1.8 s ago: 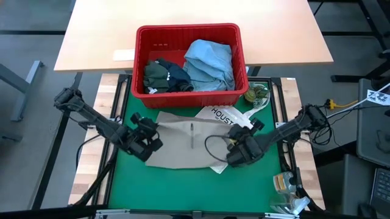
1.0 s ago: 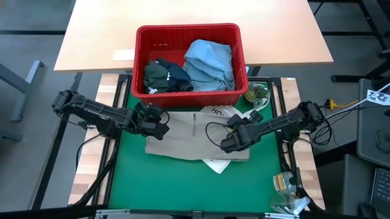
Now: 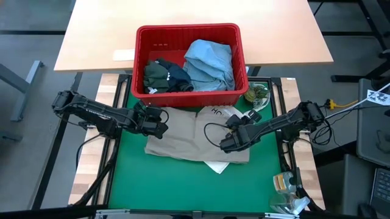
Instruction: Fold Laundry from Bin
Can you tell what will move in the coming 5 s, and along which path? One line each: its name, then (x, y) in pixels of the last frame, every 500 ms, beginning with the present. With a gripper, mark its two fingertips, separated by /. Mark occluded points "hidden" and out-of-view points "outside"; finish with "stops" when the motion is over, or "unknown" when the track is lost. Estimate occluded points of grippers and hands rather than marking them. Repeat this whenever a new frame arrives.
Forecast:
robot's left gripper: (158, 111)/(161, 114) (160, 125)/(163, 129) (160, 143)/(162, 148) (158, 149)/(159, 154) (156, 152)/(157, 157) (171, 146)/(173, 151) (180, 125)/(183, 129) (168, 117)/(171, 120) (181, 129)/(183, 132) (178, 147)/(178, 149) (172, 153)/(173, 155)
robot's right gripper: (238, 121)/(242, 118) (238, 123)/(243, 119) (228, 142)/(232, 137) (230, 151)/(232, 145) (231, 151)/(234, 146) (237, 140)/(240, 134) (247, 131)/(250, 126) (249, 131)/(252, 126) (242, 138)/(245, 132) (233, 161)/(235, 155) (237, 168)/(239, 162)

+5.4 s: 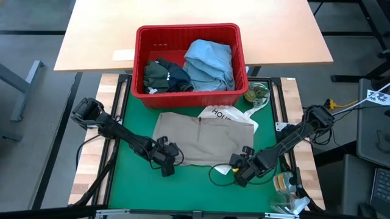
beige garment: (201, 141) (201, 141) (201, 141) (201, 141) (201, 141) (201, 142) (201, 145) (201, 147) (201, 150) stops
robot's left gripper: (175, 157)/(176, 159) (194, 157)/(195, 159) (192, 164)/(192, 166) (186, 157)/(186, 160) (171, 153)/(172, 157) (163, 149)/(164, 153) (161, 165)/(162, 169) (166, 176)/(166, 180) (170, 166)/(170, 170) (163, 163)/(164, 166) (163, 174)/(163, 177)
robot's right gripper: (235, 171)/(237, 165) (222, 165)/(224, 159) (218, 167)/(220, 161) (219, 169)/(220, 163) (218, 169)/(220, 162) (223, 162)/(225, 156) (224, 162)/(226, 156) (223, 163)/(225, 156) (230, 162)/(233, 156) (236, 151)/(239, 145) (237, 140)/(241, 136)

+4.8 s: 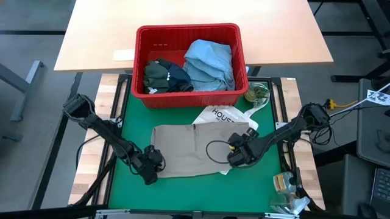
beige garment: (201, 150) (201, 156) (201, 161) (202, 162) (202, 162) (201, 162) (200, 159) (202, 162) stops
robot's left gripper: (161, 167)/(162, 171) (163, 181)/(163, 185) (169, 198)/(168, 201) (177, 197)/(175, 201) (187, 182)/(186, 185) (189, 172)/(189, 176) (189, 174)/(189, 177) (189, 174)/(188, 177) (179, 165)/(179, 169) (165, 153)/(166, 159) (157, 147)/(160, 154)
robot's right gripper: (235, 144)/(239, 139) (232, 136)/(236, 131) (221, 135)/(224, 129) (221, 147)/(223, 141) (234, 156)/(237, 150) (234, 151)/(237, 146) (235, 148)/(238, 143) (238, 159)/(240, 153) (228, 170)/(229, 163) (216, 183)/(216, 176) (216, 183)/(216, 176)

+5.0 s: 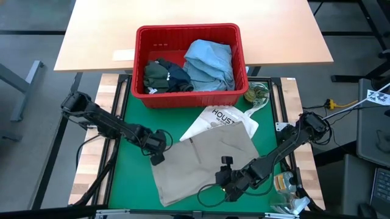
beige garment: (202, 163) (202, 163) (202, 163) (203, 165) (209, 164) (217, 160) (224, 156) (230, 152) stops
robot's left gripper: (157, 147)/(160, 154) (155, 152)/(159, 158) (158, 156)/(160, 159) (161, 164)/(161, 165) (178, 162)/(178, 163) (195, 147)/(195, 147) (207, 132)/(207, 132) (223, 126)/(223, 126) (222, 122)/(222, 122) (223, 120)/(224, 122) (223, 120)/(225, 126)
robot's right gripper: (216, 183)/(216, 176) (217, 183)/(216, 176) (217, 183)/(216, 176) (217, 183)/(216, 176) (222, 177)/(221, 169) (227, 160)/(229, 153) (231, 154)/(233, 146) (235, 144)/(237, 137) (235, 145)/(237, 137) (235, 145)/(237, 138) (241, 140)/(245, 133)

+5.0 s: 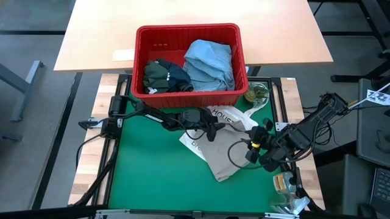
robot's left gripper: (223, 120)/(225, 126) (224, 121)/(226, 127) (224, 121)/(226, 127) (224, 121)/(226, 127) (224, 121)/(226, 127) (225, 120)/(227, 126) (226, 123)/(227, 130) (226, 124)/(227, 130) (225, 128)/(225, 134) (216, 144)/(216, 150) (206, 144)/(206, 150)
robot's right gripper: (241, 140)/(245, 133) (243, 130)/(248, 125) (239, 139)/(243, 133) (237, 136)/(241, 131) (239, 134)/(240, 134) (243, 135)/(243, 134) (243, 135)/(244, 134) (247, 134)/(248, 133) (248, 138)/(252, 133) (236, 132)/(239, 126) (236, 129)/(241, 124)

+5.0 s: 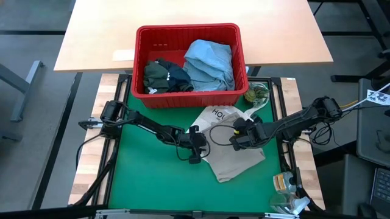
robot's left gripper: (206, 144)/(206, 150) (205, 144)/(206, 149) (207, 138)/(208, 144) (206, 134)/(207, 140) (205, 134)/(206, 140) (209, 139)/(210, 145) (216, 158)/(216, 165) (219, 161)/(219, 168) (220, 162)/(220, 169) (220, 162)/(220, 169) (219, 150)/(219, 156)
robot's right gripper: (236, 129)/(241, 124) (240, 133)/(245, 129) (232, 127)/(236, 122) (234, 119)/(239, 116) (237, 122)/(242, 119) (236, 122)/(241, 118) (235, 151)/(239, 145) (242, 163)/(245, 157) (249, 161)/(252, 155) (248, 163)/(252, 158) (234, 176)/(236, 169)

